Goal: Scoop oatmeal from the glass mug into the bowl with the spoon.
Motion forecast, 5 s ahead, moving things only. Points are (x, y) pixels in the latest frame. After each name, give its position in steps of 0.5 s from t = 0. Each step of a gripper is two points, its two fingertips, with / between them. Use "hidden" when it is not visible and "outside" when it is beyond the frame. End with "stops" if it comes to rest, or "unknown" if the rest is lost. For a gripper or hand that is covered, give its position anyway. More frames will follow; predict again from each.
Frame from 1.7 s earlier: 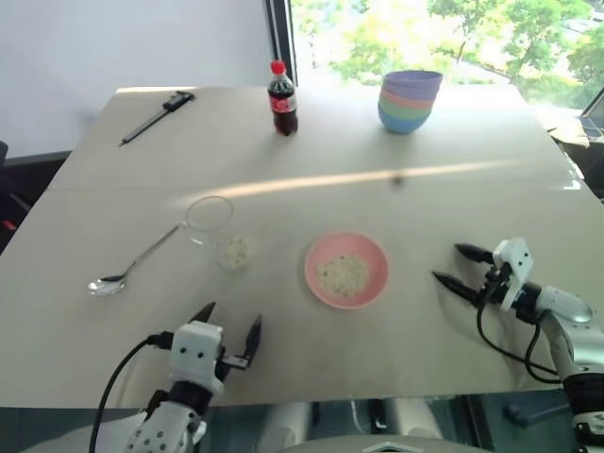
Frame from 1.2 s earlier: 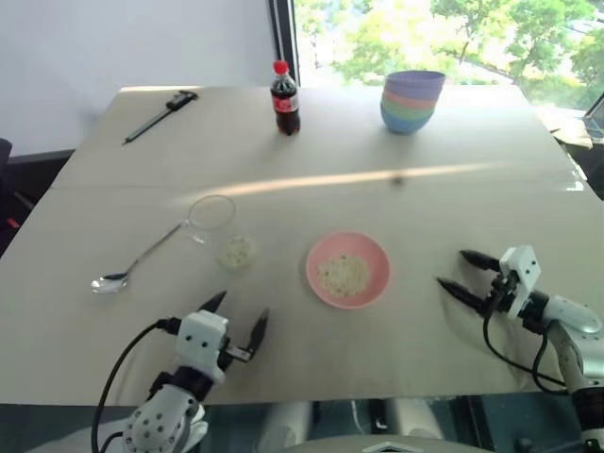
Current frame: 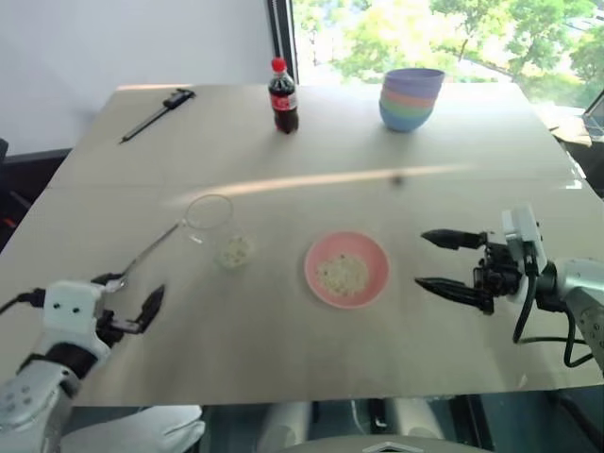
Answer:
metal spoon: (133, 261) (133, 261) (123, 244) (98, 200) (139, 144) (236, 125) (294, 113) (297, 113) (326, 106) (380, 88) (380, 98)
left gripper: (123, 275)/(164, 284) (120, 262)/(154, 273) (112, 240)/(135, 250) (97, 203)/(103, 208) (136, 149)/(141, 154) (229, 129)/(233, 135) (287, 117)/(291, 124) (274, 86)/(289, 106) (191, 101)/(226, 130) (78, 232)/(117, 239) (119, 224)/(151, 234)
right gripper: (414, 279)/(421, 235) (395, 283)/(400, 232) (383, 282)/(386, 228) (379, 274)/(383, 221) (353, 204)/(362, 168) (316, 106)/(330, 93) (301, 50)/(314, 51) (315, 54)/(322, 55) (350, 50)/(355, 52) (407, 38)/(412, 41) (405, 48)/(410, 50)

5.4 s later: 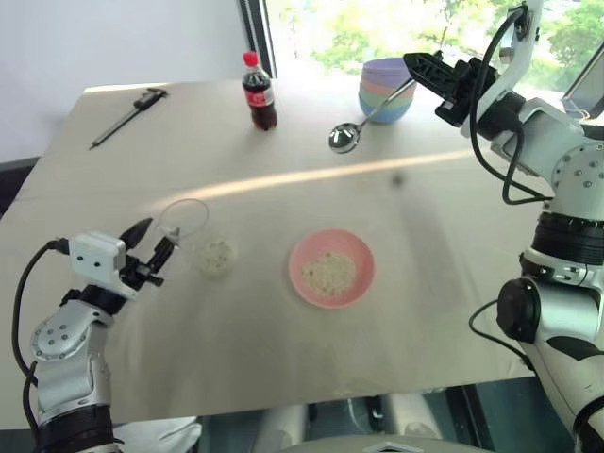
metal spoon: (380, 107) (352, 130) (316, 158) (288, 189) (287, 202) (292, 205) (303, 205) (308, 194) (321, 176) (336, 166) (350, 159)
glass mug: (211, 234) (225, 224) (258, 207) (281, 195) (286, 198) (290, 205) (293, 211) (294, 209) (292, 205) stops
left gripper: (152, 218)/(178, 229) (189, 206)/(200, 216) (228, 185)/(235, 191) (256, 169)/(261, 173) (261, 172)/(266, 176) (266, 176)/(270, 181) (272, 177)/(276, 183) (272, 174)/(276, 180) (265, 173)/(269, 179) (261, 173)/(265, 179) (260, 176)/(264, 181)
right gripper: (403, 56)/(409, 58) (362, 86)/(367, 85) (312, 123)/(316, 118) (271, 163)/(274, 156) (267, 181)/(270, 174) (277, 182)/(280, 177) (303, 174)/(307, 171) (319, 157)/(323, 154) (340, 137)/(344, 134) (362, 127)/(366, 124) (379, 120)/(383, 117)

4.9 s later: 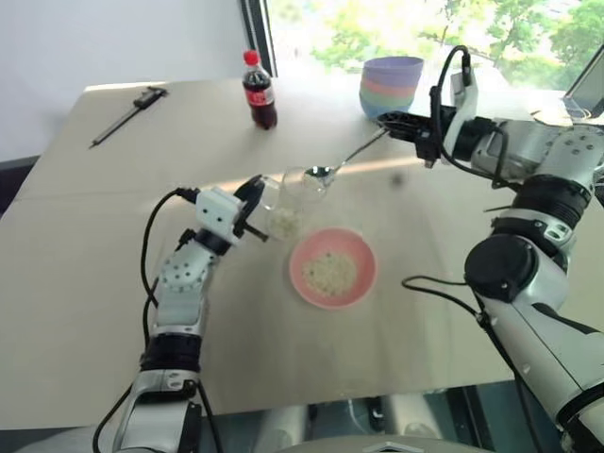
metal spoon: (348, 159) (356, 162) (367, 204) (360, 184) (352, 164) (330, 146) (311, 169) (281, 201) (277, 197) (273, 202) (271, 207)
glass mug: (293, 202) (287, 205) (280, 203) (281, 206) (282, 208) (283, 209) (286, 207) (270, 207) (265, 206) (262, 209) (261, 213)
left gripper: (261, 176)/(264, 181) (258, 176)/(261, 181) (250, 174)/(254, 179) (250, 180)/(254, 185) (250, 185)/(255, 190) (251, 187)/(257, 192) (253, 185)/(259, 191) (234, 190)/(241, 194) (229, 190)/(236, 194) (221, 194)/(236, 203) (214, 198)/(241, 212)
right gripper: (377, 120)/(381, 117) (385, 122)/(389, 119) (381, 162)/(386, 159) (371, 140)/(375, 137) (360, 117)/(365, 114) (339, 97)/(344, 95) (312, 126)/(317, 124) (296, 59)/(310, 59) (304, 60)/(316, 62) (307, 64)/(319, 65) (309, 67)/(321, 67)

